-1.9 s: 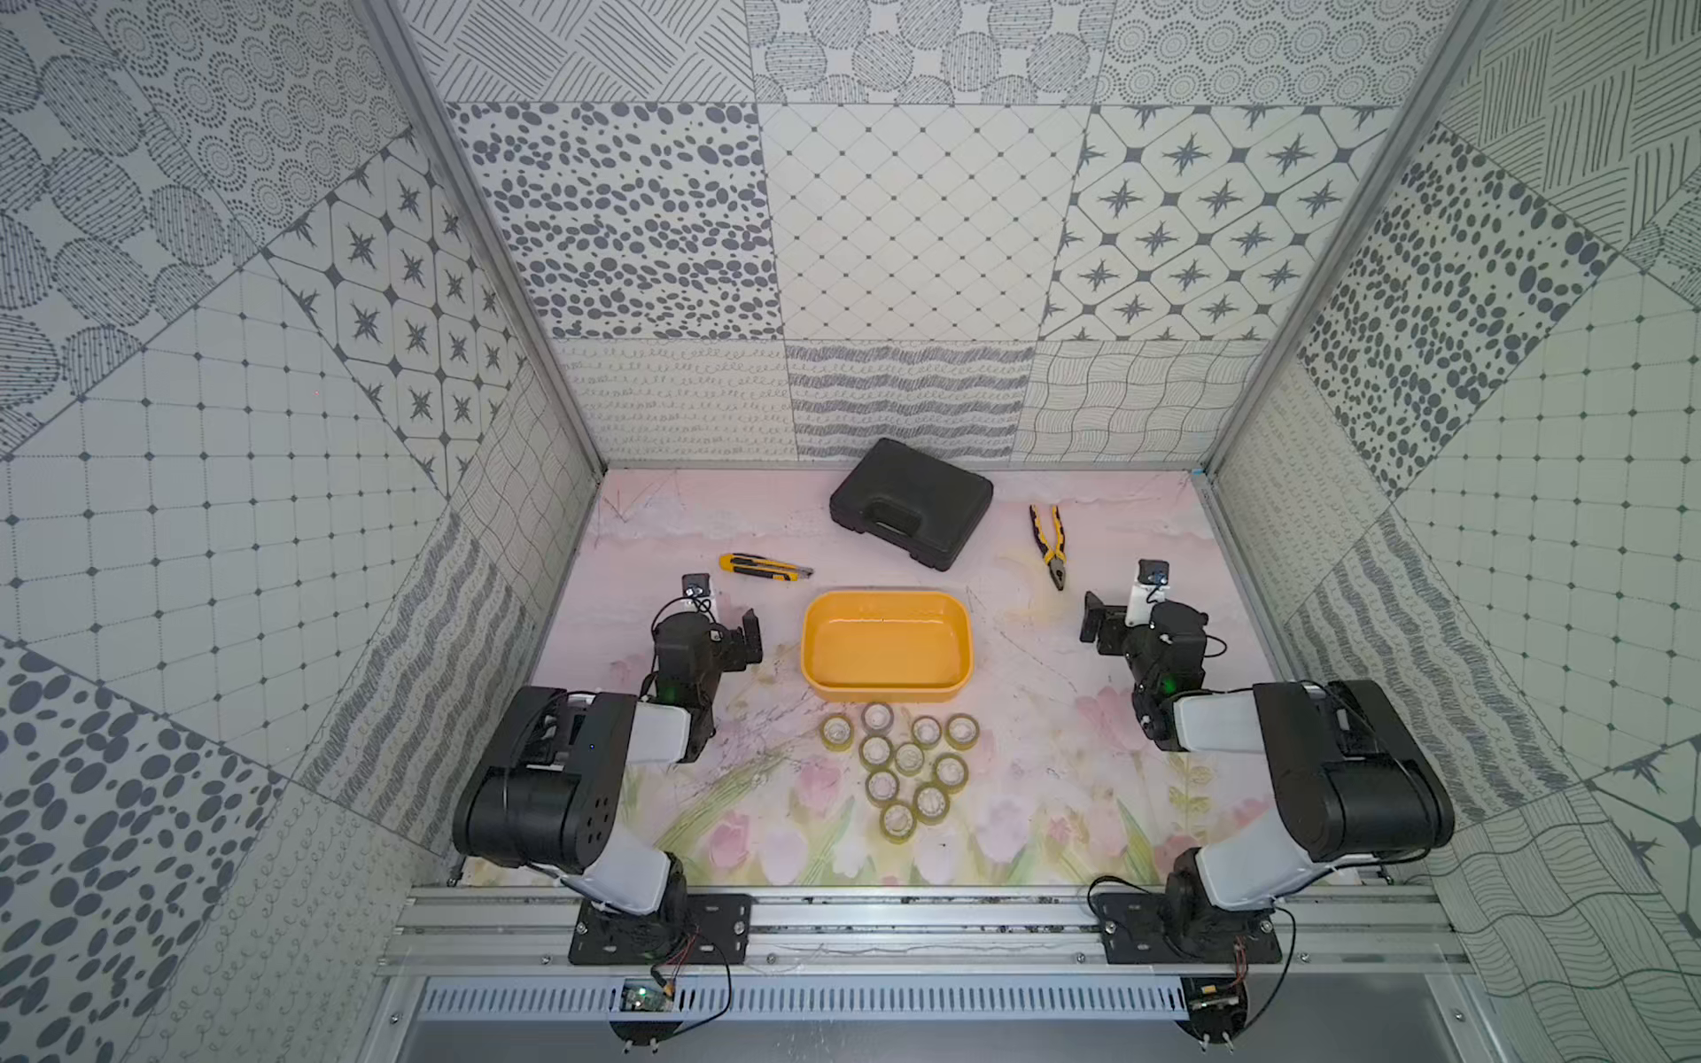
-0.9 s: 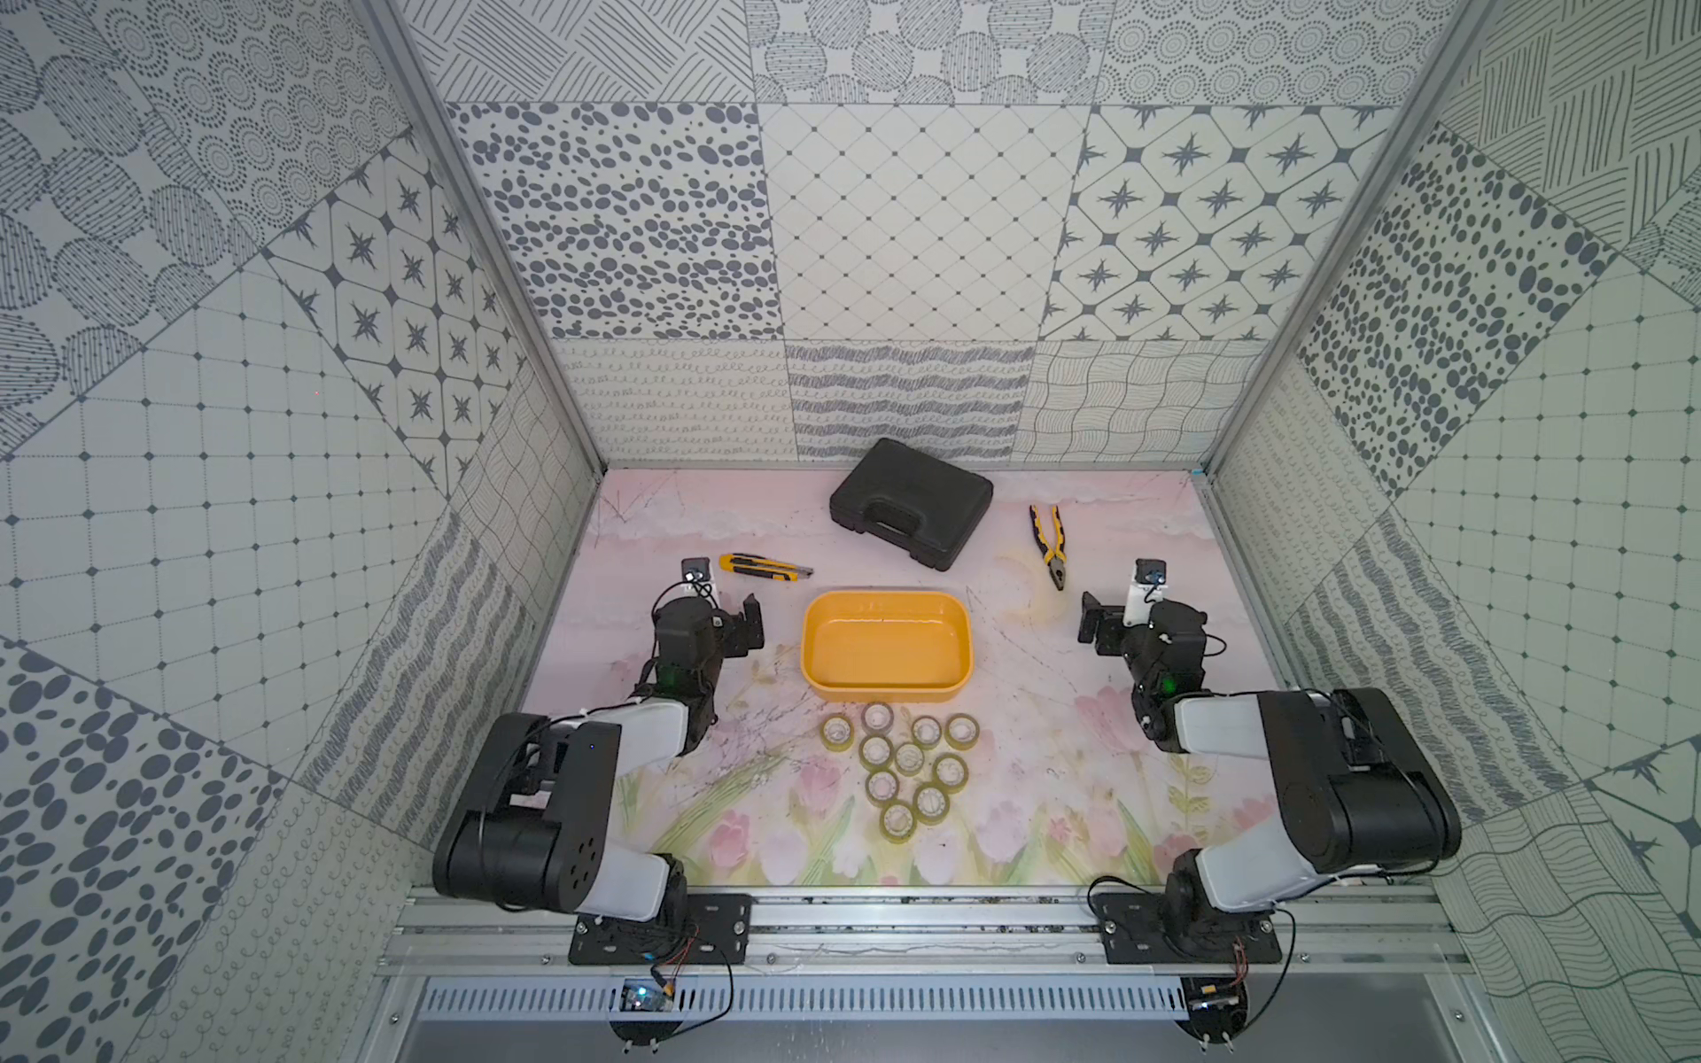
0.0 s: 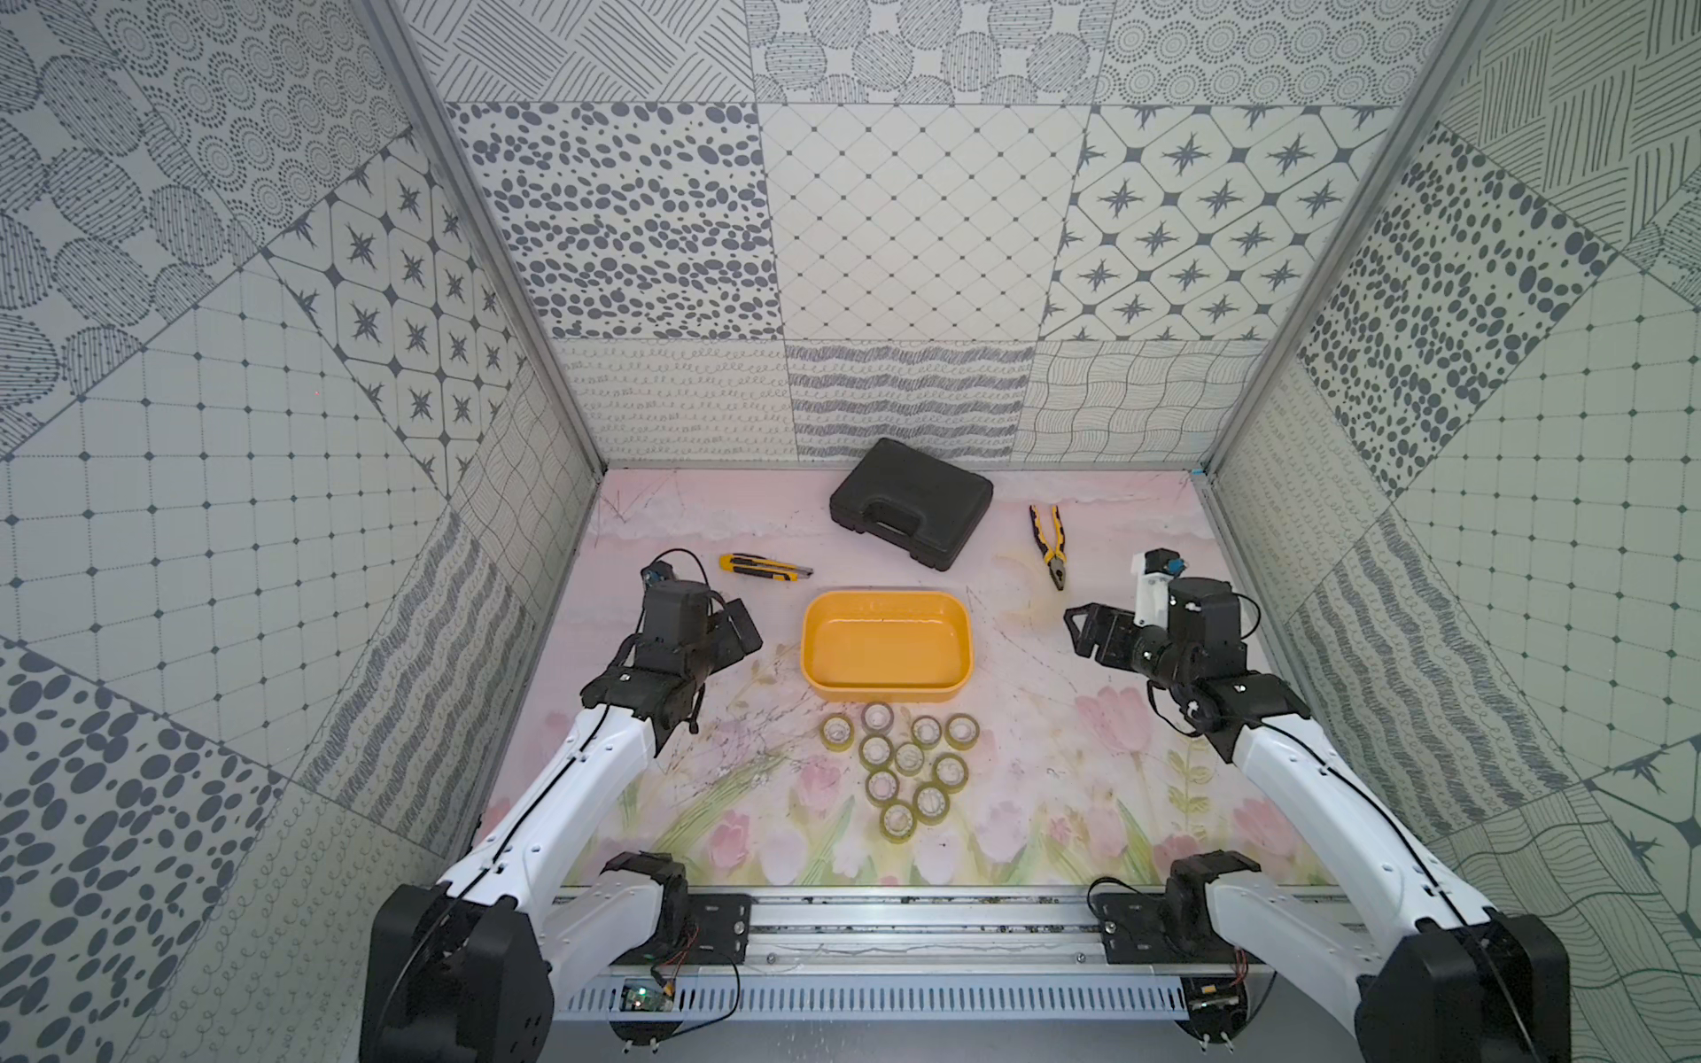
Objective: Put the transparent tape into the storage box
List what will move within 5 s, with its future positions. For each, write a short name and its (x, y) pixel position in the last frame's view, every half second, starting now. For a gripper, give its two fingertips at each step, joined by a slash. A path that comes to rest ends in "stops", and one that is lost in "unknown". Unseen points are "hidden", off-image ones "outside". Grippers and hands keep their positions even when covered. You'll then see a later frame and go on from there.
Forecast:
left gripper: (741, 603)/(760, 643) (781, 638)/(795, 678) (784, 640)/(797, 680) (783, 639)/(796, 679) (781, 638)/(795, 678) (777, 638)/(791, 679) stops
right gripper: (1071, 611)/(1074, 651) (1002, 667)/(997, 702) (983, 680)/(978, 715) (977, 692)/(974, 727) (970, 704)/(970, 739) (991, 708)/(991, 744) (1013, 712)/(1013, 749) (986, 714)/(988, 748) (968, 719)/(971, 747) (967, 729)/(970, 750) (974, 739)/(977, 757)

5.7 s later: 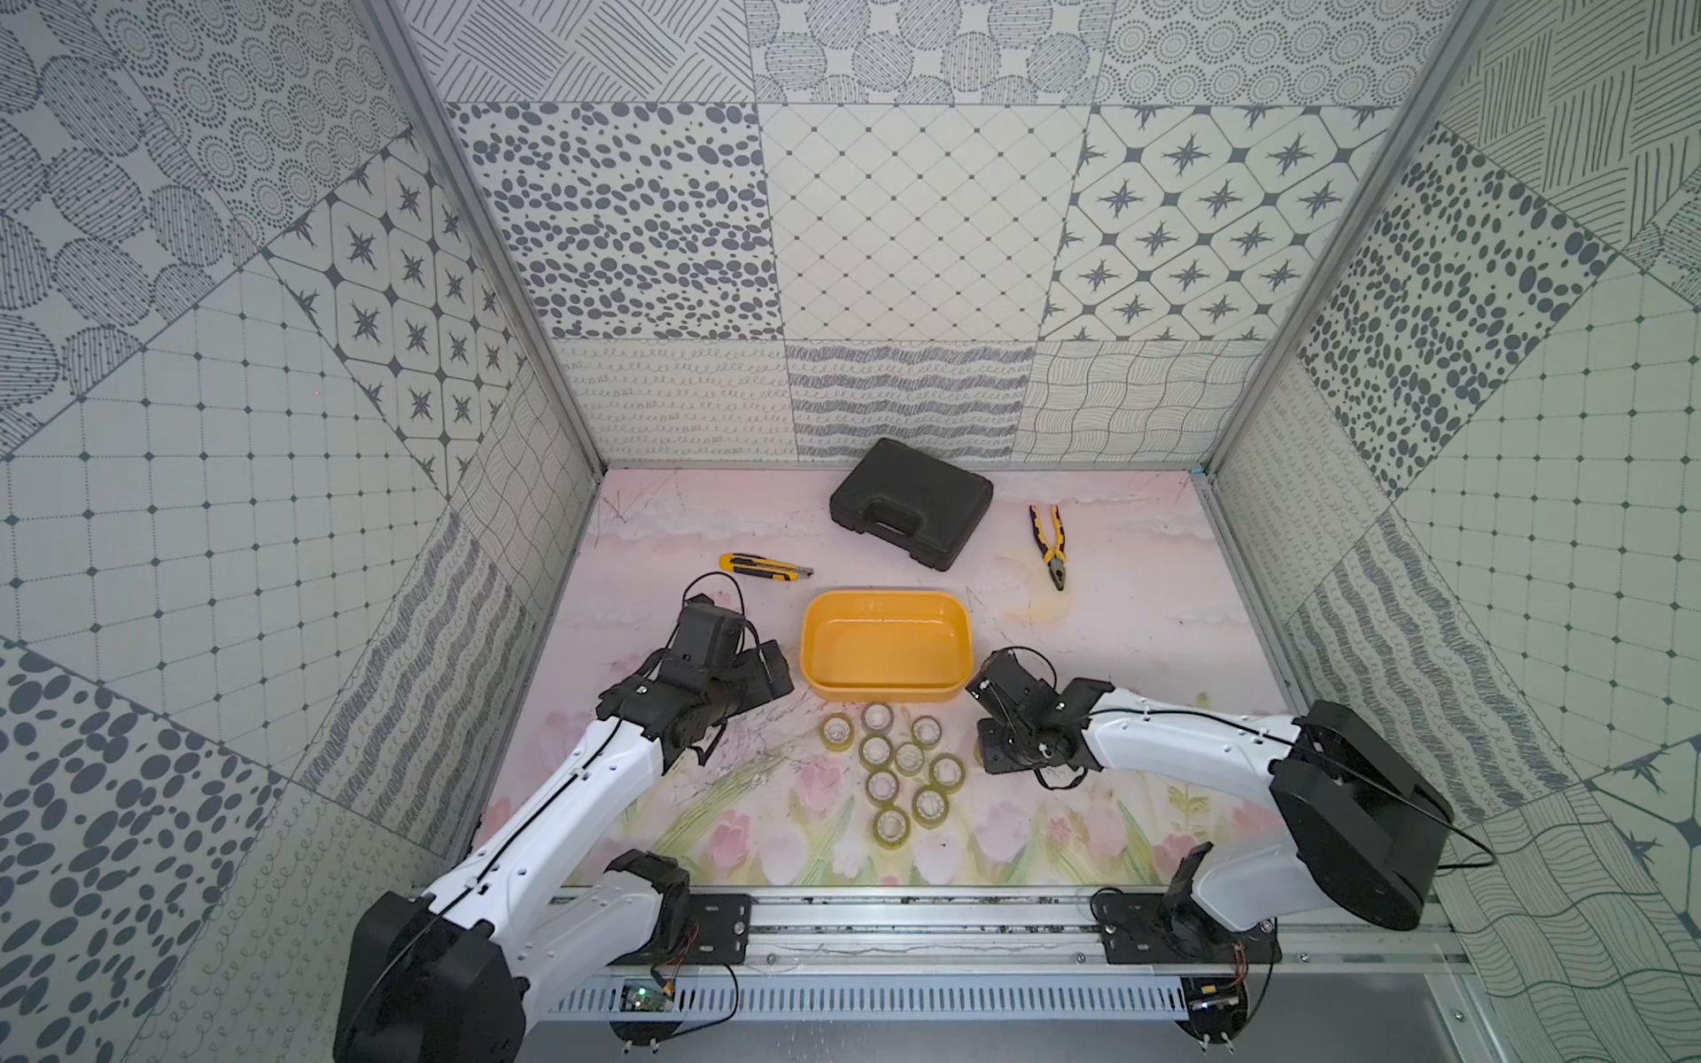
right gripper: (983, 752)/(986, 768) (959, 718)/(962, 733) (934, 685)/(938, 699) (909, 651)/(914, 664) (920, 637)/(929, 670) (933, 718)/(948, 752) (921, 793)/(937, 823) (917, 809)/(933, 834) (943, 822)/(957, 844) stops

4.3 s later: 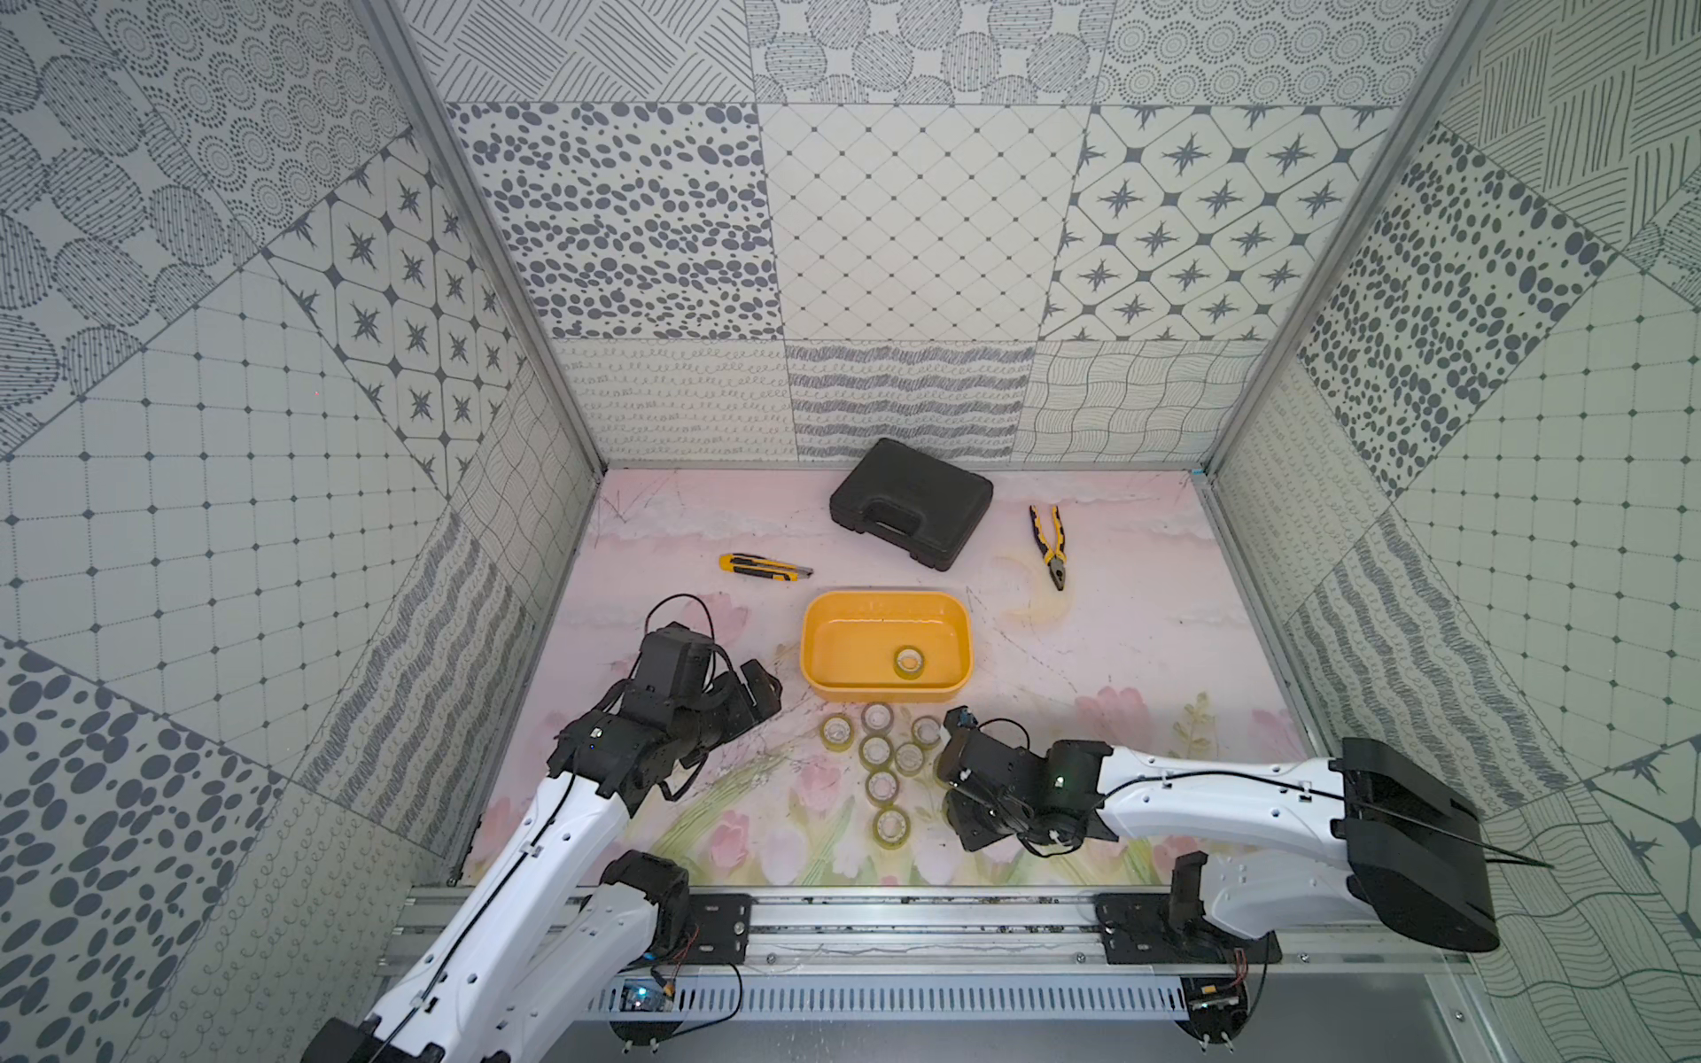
left gripper: (757, 664)/(779, 707) (755, 665)/(776, 707) (754, 665)/(776, 707) (753, 653)/(774, 695) (759, 628)/(779, 672) (762, 605)/(781, 648) stops
right gripper: (954, 826)/(967, 848) (940, 831)/(953, 851) (941, 836)/(952, 852) (956, 830)/(967, 846) (950, 780)/(959, 796) (899, 689)/(907, 705) (852, 645)/(860, 661) (830, 628)/(838, 648) (829, 617)/(837, 642) (866, 603)/(877, 635) (914, 676)/(924, 707)

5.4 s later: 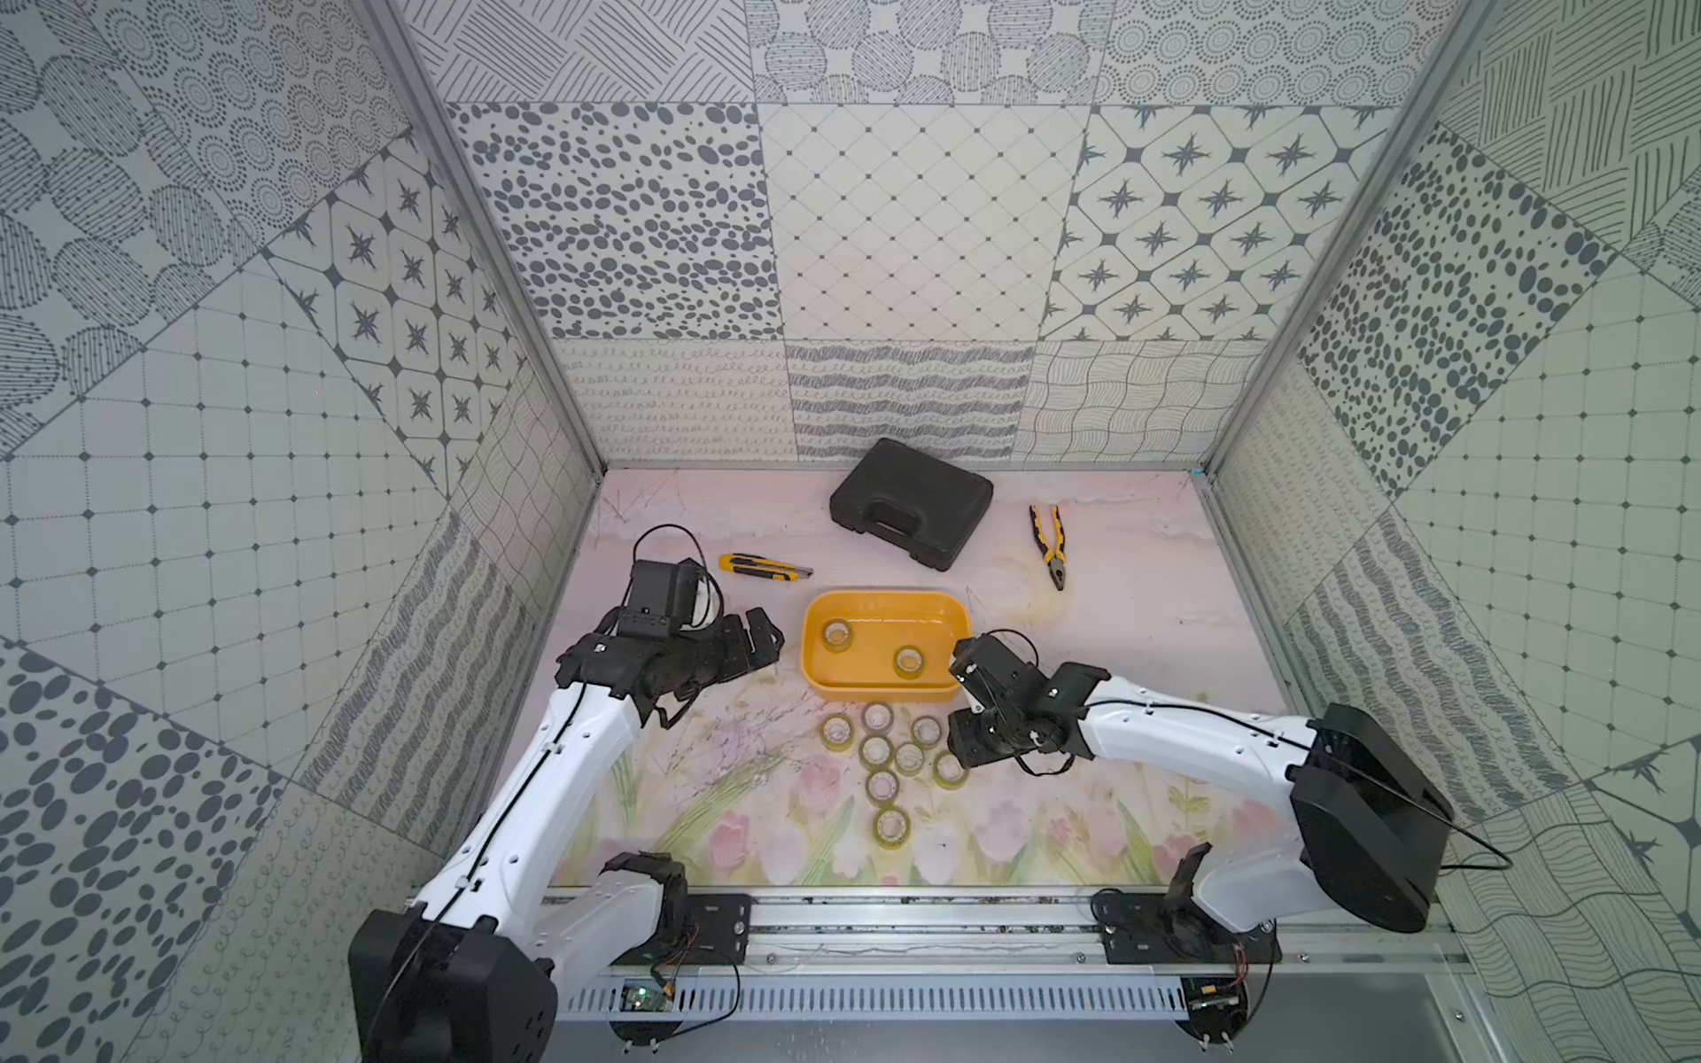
transparent tape roll: (949, 768) (949, 768) (949, 768) (952, 757) (959, 730) (907, 650) (881, 629) stops
right gripper: (952, 733)/(962, 765) (953, 756)/(964, 783) (950, 766)/(960, 787) (952, 762)/(960, 778) (961, 740)/(969, 756) (904, 652)/(912, 666) (878, 625)/(886, 638) (869, 615)/(877, 635) (892, 608)/(902, 637) (927, 682)/(939, 713) (937, 730)/(948, 756)

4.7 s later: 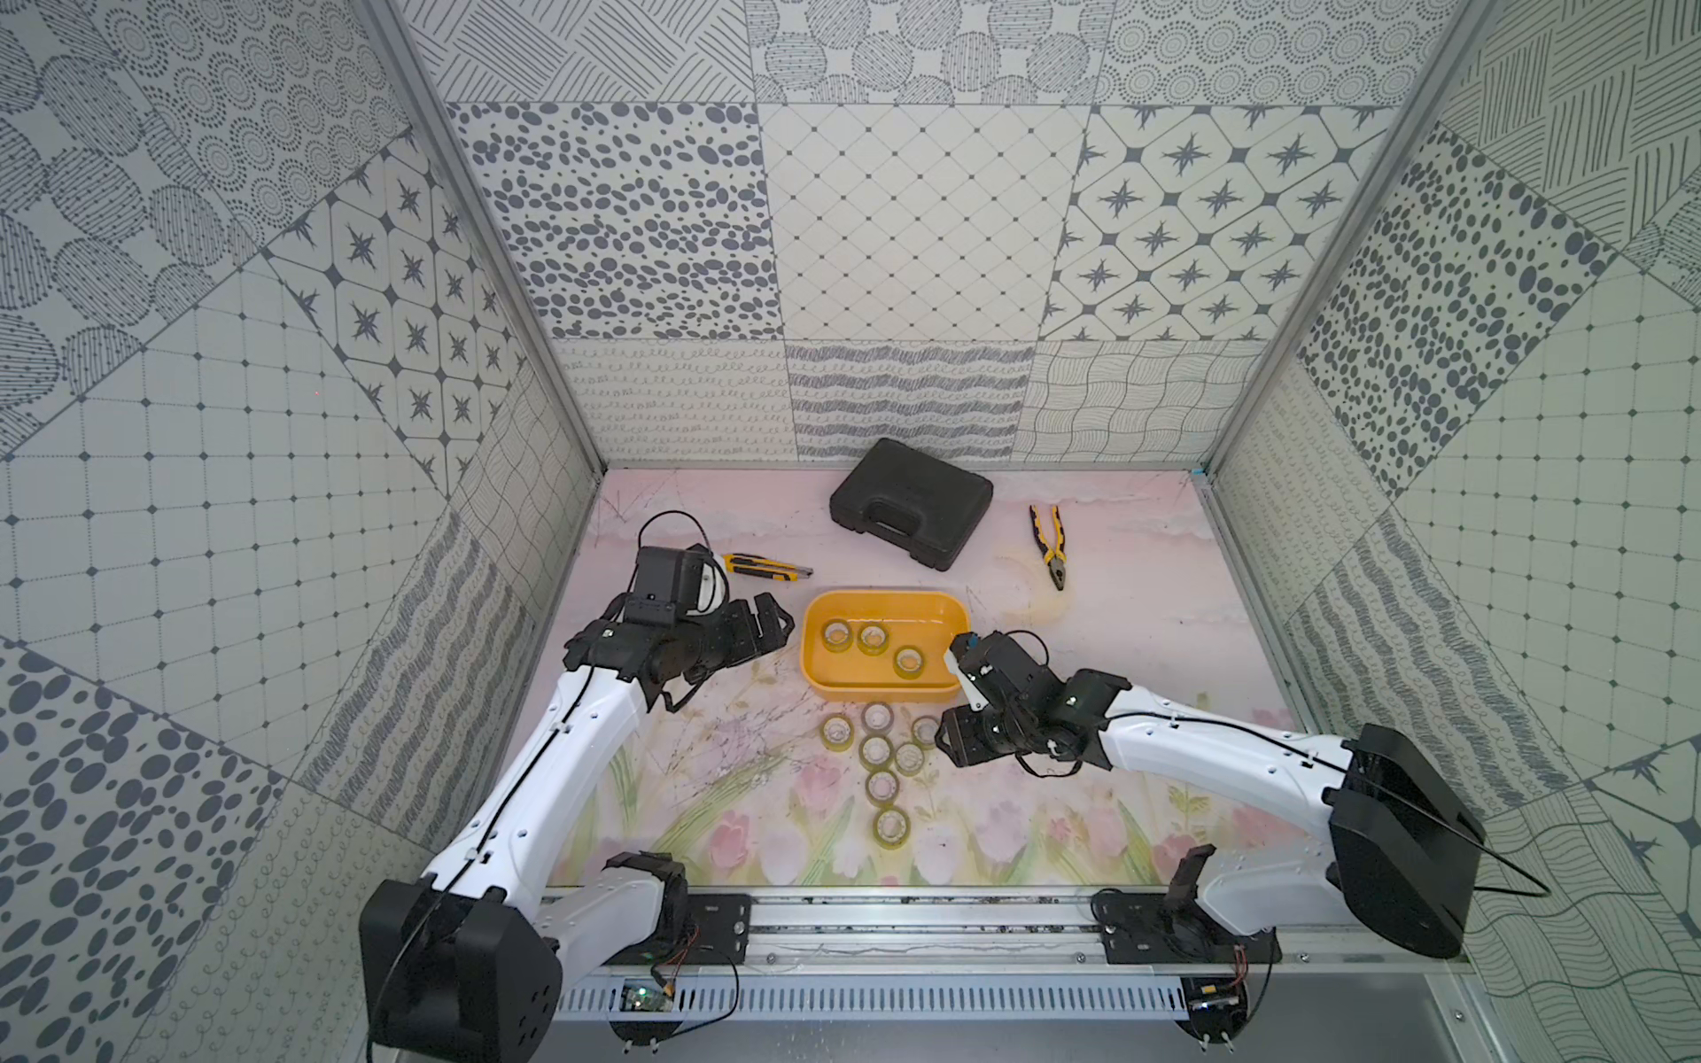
transparent tape roll: (925, 731) (925, 731) (931, 732) (944, 733) (945, 734) (949, 736) hidden hidden hidden hidden (901, 632)
right gripper: (938, 733)/(952, 763) (936, 728)/(946, 752) (936, 731)/(944, 750) (944, 736)/(952, 752) (943, 736)/(951, 752) (946, 737)/(954, 753) (956, 718)/(964, 734) (930, 662)/(938, 677) (890, 629)/(898, 642) stops

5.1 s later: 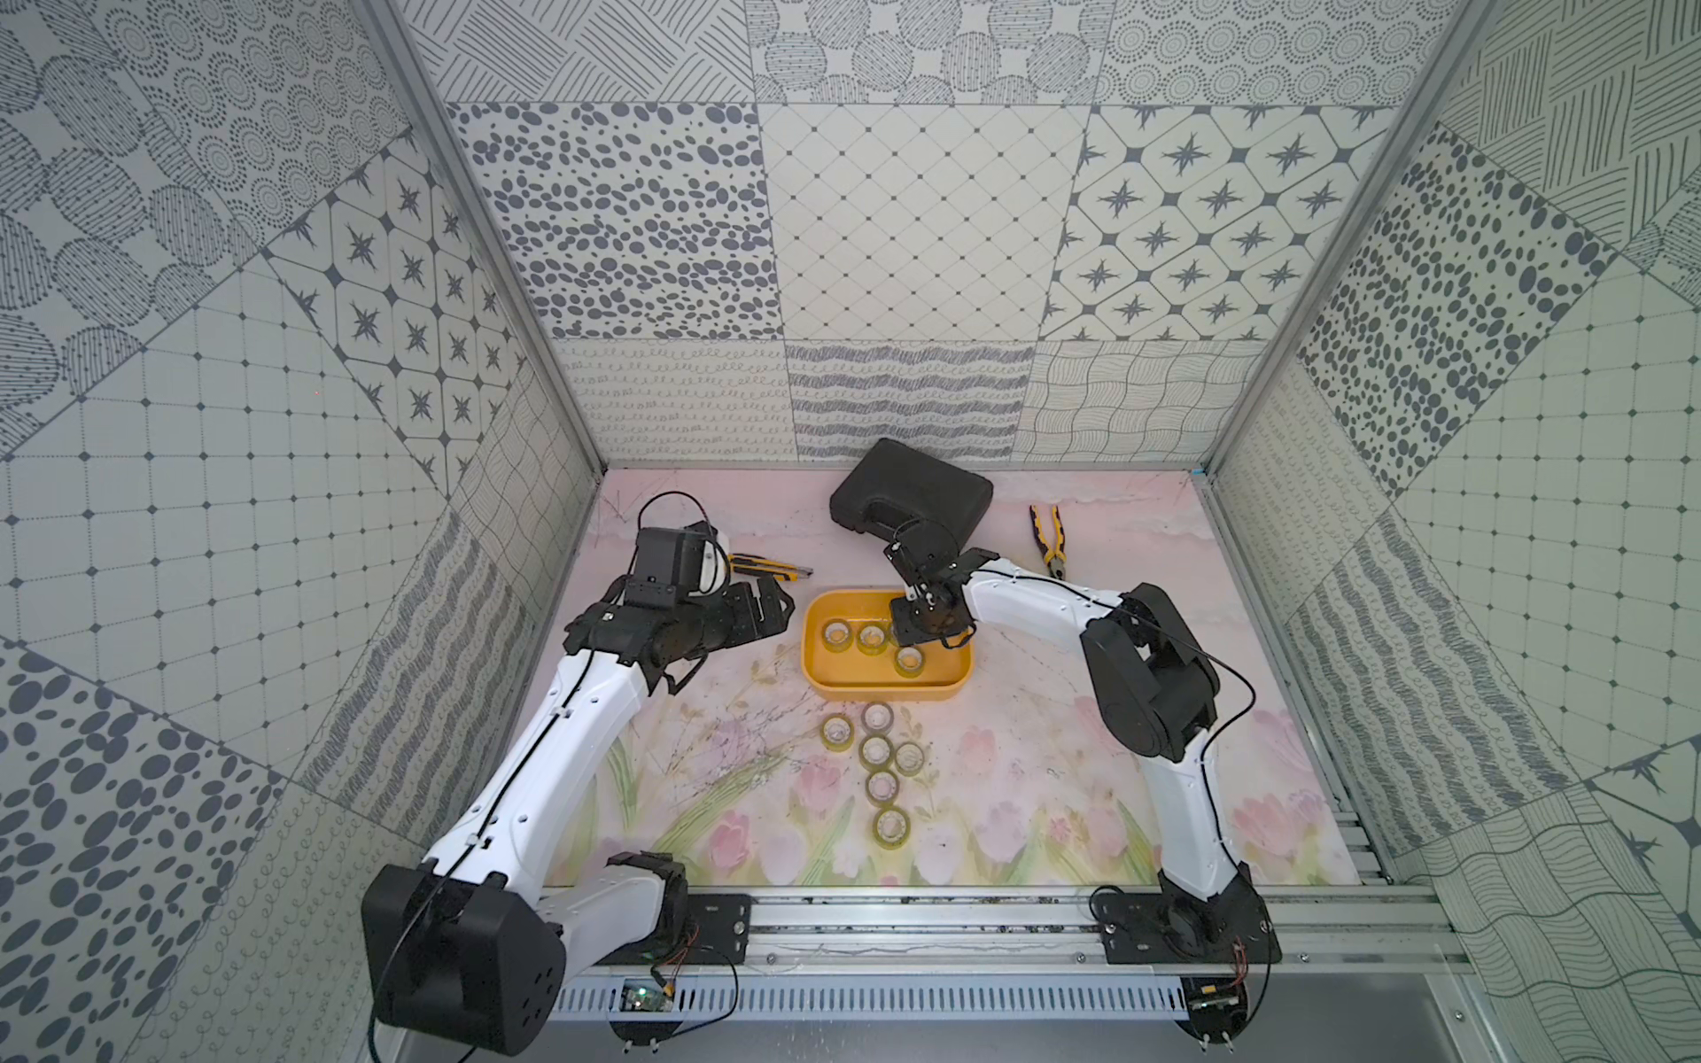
transparent tape roll: (909, 757) (909, 757) (909, 757) (909, 757) (909, 757) (911, 758) (927, 752) (938, 702) hidden hidden (840, 664)
right gripper: (896, 622)/(904, 646) (922, 609)/(933, 638) (930, 720)/(944, 747) (920, 744)/(930, 771) (916, 754)/(926, 775) (915, 758)/(923, 774) (921, 755)/(929, 770) (926, 690)/(934, 706) (879, 644)/(887, 658) (844, 654)/(852, 667) (829, 653)/(839, 674)

